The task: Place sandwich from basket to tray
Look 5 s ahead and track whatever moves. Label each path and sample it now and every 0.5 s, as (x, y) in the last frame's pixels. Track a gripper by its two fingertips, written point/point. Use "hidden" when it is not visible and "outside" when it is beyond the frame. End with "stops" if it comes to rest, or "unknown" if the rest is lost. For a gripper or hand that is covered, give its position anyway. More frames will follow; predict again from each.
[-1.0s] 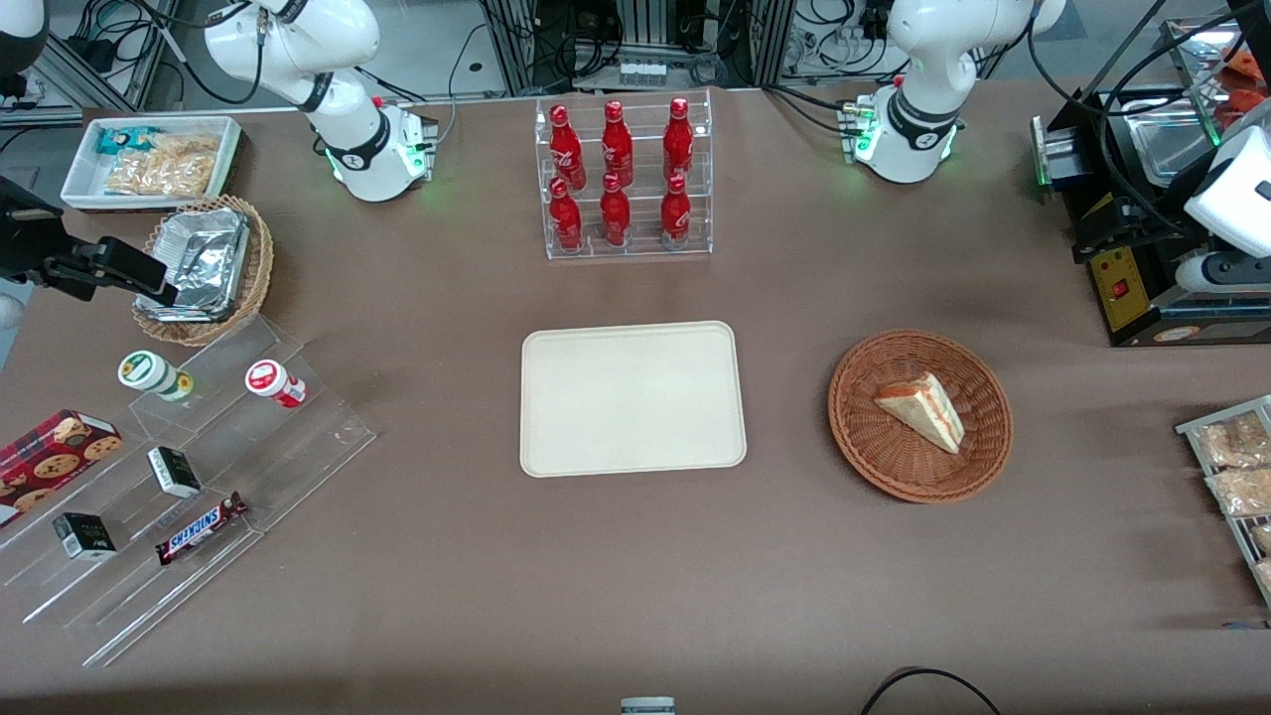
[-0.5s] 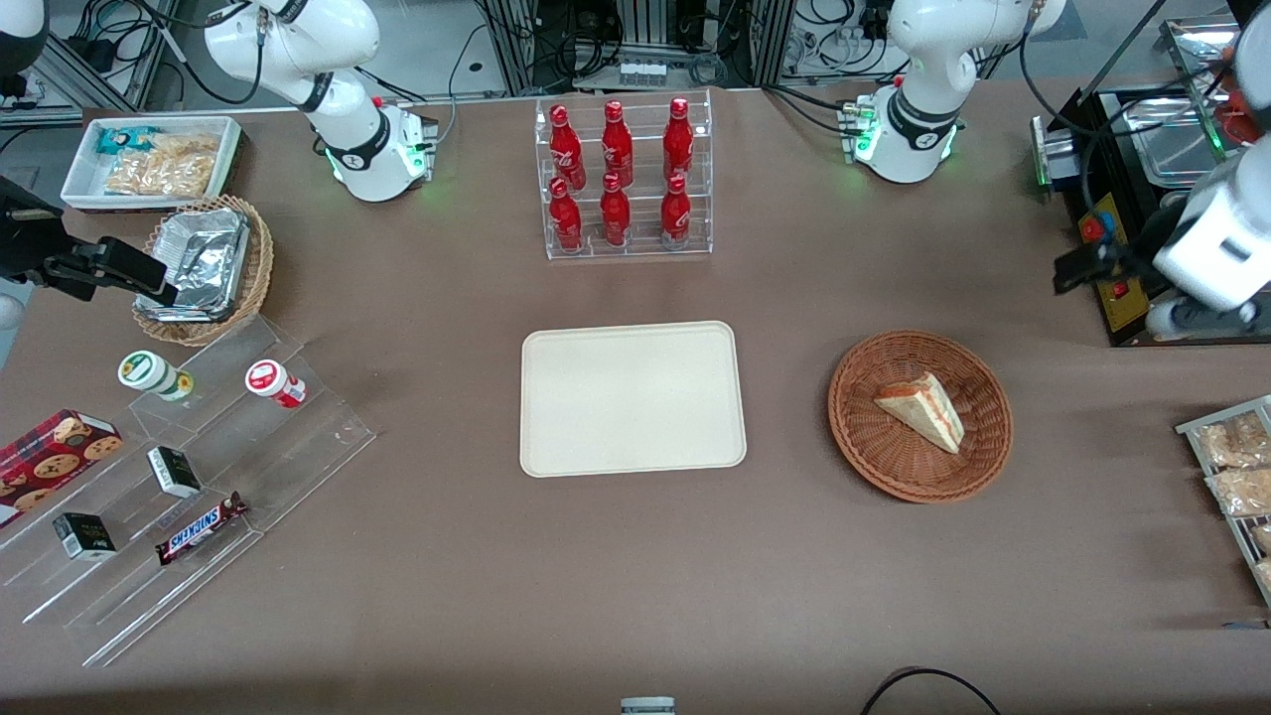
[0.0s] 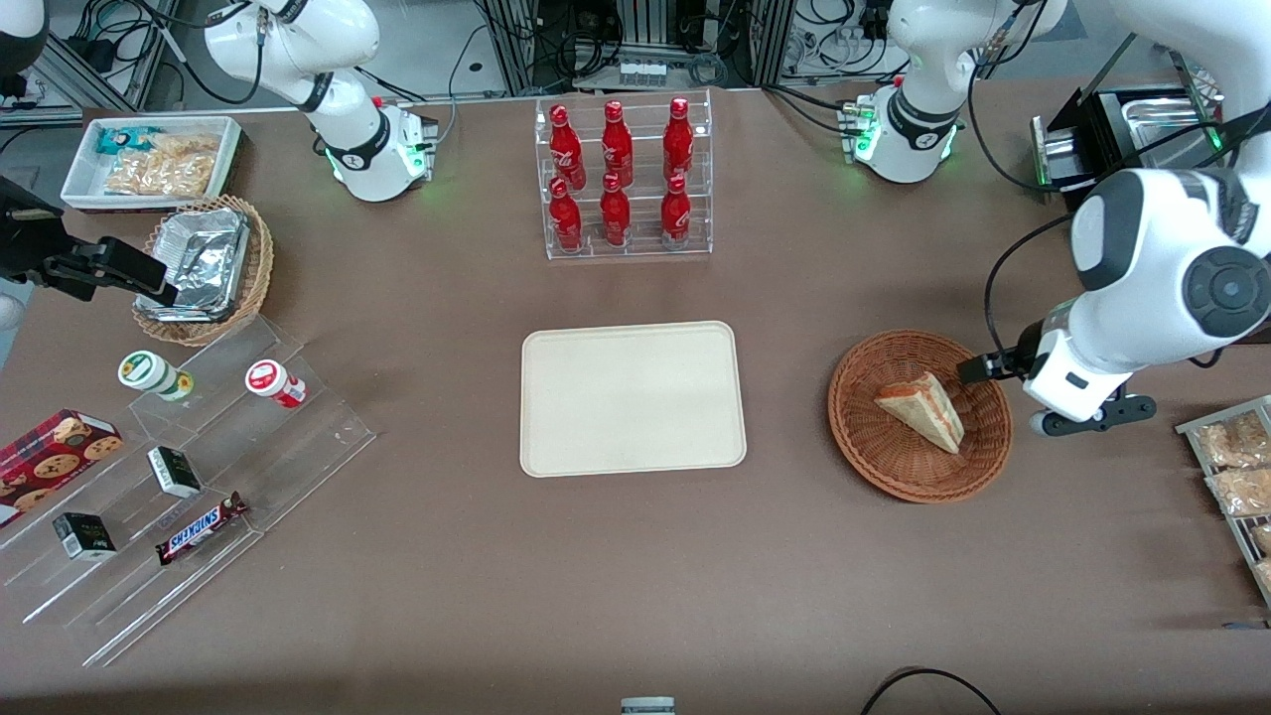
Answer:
triangular sandwich: (924, 411) (924, 411) (924, 411) (924, 411) (924, 411) (894, 403) (845, 391) (782, 387) (699, 396) (634, 403) (635, 402)
gripper: (969, 376)/(1031, 363) (948, 408)/(986, 366) (930, 411)/(953, 364) (921, 417)/(940, 369) (915, 416)/(929, 378) (927, 410)/(930, 401) (900, 378)/(906, 370) (761, 358)/(769, 354) (664, 362)/(672, 361) (630, 373)/(638, 372) (631, 379)/(640, 377)

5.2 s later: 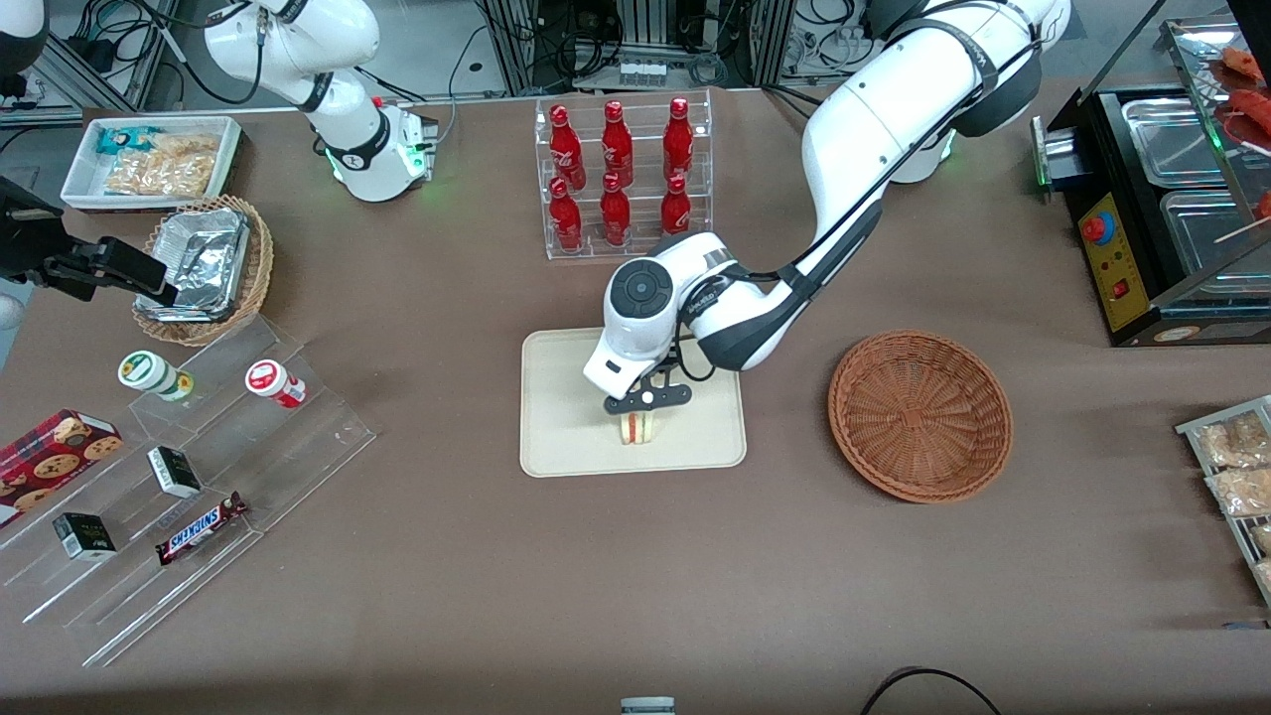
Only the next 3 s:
gripper: (629, 380)/(645, 378) (614, 393)/(666, 382) (712, 386)/(770, 357) (838, 359)/(894, 317) (926, 319)/(992, 282) (1010, 263)/(1086, 236) (1050, 230)/(1131, 221)

